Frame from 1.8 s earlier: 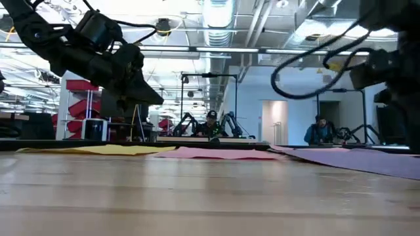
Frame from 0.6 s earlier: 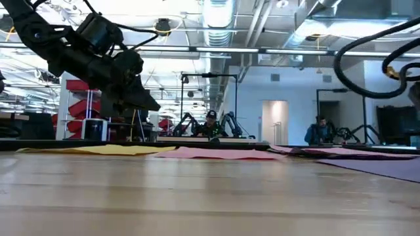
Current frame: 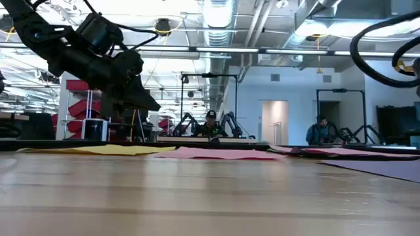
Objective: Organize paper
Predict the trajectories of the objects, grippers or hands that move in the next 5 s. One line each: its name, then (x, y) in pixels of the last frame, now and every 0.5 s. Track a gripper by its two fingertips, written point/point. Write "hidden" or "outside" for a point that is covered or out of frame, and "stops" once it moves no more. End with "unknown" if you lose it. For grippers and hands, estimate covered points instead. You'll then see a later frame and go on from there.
purple paper sheet: (403, 168) (403, 168) (404, 168) (410, 168) stops
right gripper: outside outside outside outside outside (373, 141)/(379, 141) (328, 133)/(332, 133) (321, 130)/(325, 131) stops

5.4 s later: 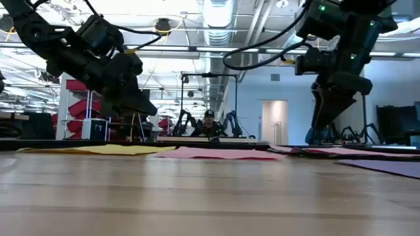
pink paper sheet: (337, 151) (337, 151) (337, 151) (337, 151) (337, 151) (337, 151) (336, 151) (313, 146) (277, 139) (232, 140) (220, 142)
left gripper: (155, 114)/(157, 110) (154, 115)/(156, 109) (154, 115)/(156, 108) (154, 115)/(156, 108) (154, 115)/(156, 108) (154, 115)/(157, 108) (154, 115)/(157, 108) (154, 116)/(157, 108) (154, 116)/(157, 108) (152, 119)/(154, 113) (149, 122)/(152, 116)
right gripper: (312, 128)/(319, 130) (314, 144)/(322, 147) (310, 146)/(317, 151) (307, 144)/(315, 149) (309, 146)/(317, 152) (310, 150)/(316, 154) (311, 148)/(316, 150) (284, 130)/(288, 133) (237, 106)/(240, 109) (198, 112)/(201, 115) (190, 114)/(193, 117)

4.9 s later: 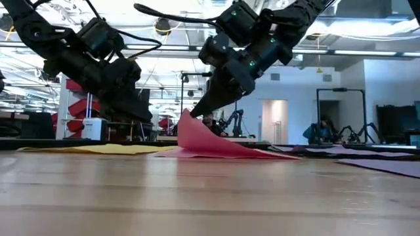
pink paper sheet: (220, 142) (219, 142) (217, 141) (220, 145) (223, 148) (227, 151) stops
left gripper: (149, 122)/(152, 116) (149, 122)/(152, 116) (149, 122)/(152, 116) (149, 122)/(152, 116) (151, 125)/(153, 121) (153, 130)/(156, 127) (154, 136)/(157, 134) (153, 145)/(156, 143) (149, 148)/(153, 146) (140, 149)/(144, 147) (131, 150)/(135, 149)
right gripper: (190, 114)/(193, 117) (190, 113)/(192, 117) (186, 108)/(189, 111) (184, 105)/(187, 108) (211, 118)/(214, 120) (248, 136)/(251, 138) (270, 149)/(274, 150) (271, 152)/(275, 153) stops

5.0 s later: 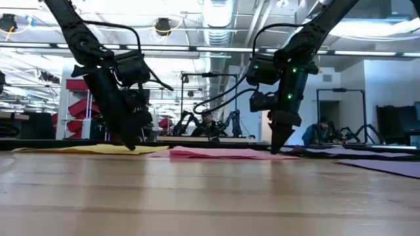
pink paper sheet: (228, 153) (228, 153) (228, 153) (223, 153) (218, 153) (216, 153) (215, 153) (213, 153) stops
left gripper: (131, 150)/(135, 149) (145, 138)/(148, 136) (152, 150)/(156, 148) (154, 152)/(158, 151) (155, 152)/(159, 150) (157, 150)/(161, 148) (158, 149)/(162, 146) stops
right gripper: (272, 153)/(276, 154) (272, 153)/(276, 154) (277, 154)/(282, 155) (275, 154)/(279, 155) (271, 155)/(274, 155) (266, 152)/(270, 152) stops

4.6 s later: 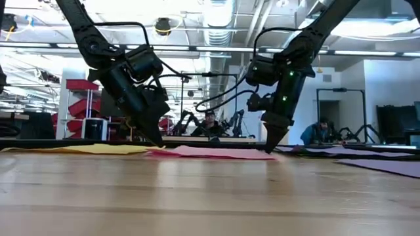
purple paper sheet: (340, 151) (340, 151) (340, 151) (340, 151) (340, 151) (337, 150) (326, 145) (325, 139) (341, 137) (358, 135) (372, 134)
left gripper: (160, 147)/(164, 146) (161, 147)/(164, 146) (167, 138)/(170, 135) (180, 119)/(182, 116) (187, 112)/(189, 108) (186, 115)/(188, 112) (186, 115)/(188, 112) (185, 116)/(188, 112) (184, 118)/(188, 113) (182, 120)/(188, 114) (179, 123)/(184, 117)
right gripper: (265, 152)/(269, 153) (265, 153)/(269, 154) (270, 145)/(274, 146) (289, 139)/(293, 141) (295, 148)/(300, 151) (291, 147)/(296, 149) (291, 130)/(295, 132) (299, 117)/(303, 119) (312, 115)/(317, 117) (326, 113)/(330, 115) outside

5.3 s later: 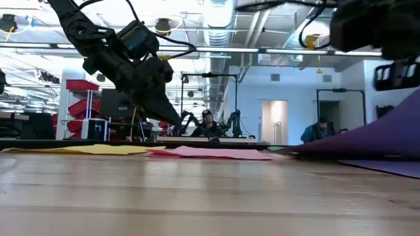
purple paper sheet: (381, 135) (381, 151) (371, 160) (366, 162) (363, 163) (366, 164) (373, 164) (374, 164) (392, 165) (399, 166) (401, 166)
right gripper: outside outside outside outside (315, 149)/(320, 151) (313, 154)/(319, 156) (307, 154)/(313, 156) (320, 155)/(326, 156) (360, 158)/(366, 159) (354, 160)/(361, 161) (336, 162)/(342, 163)

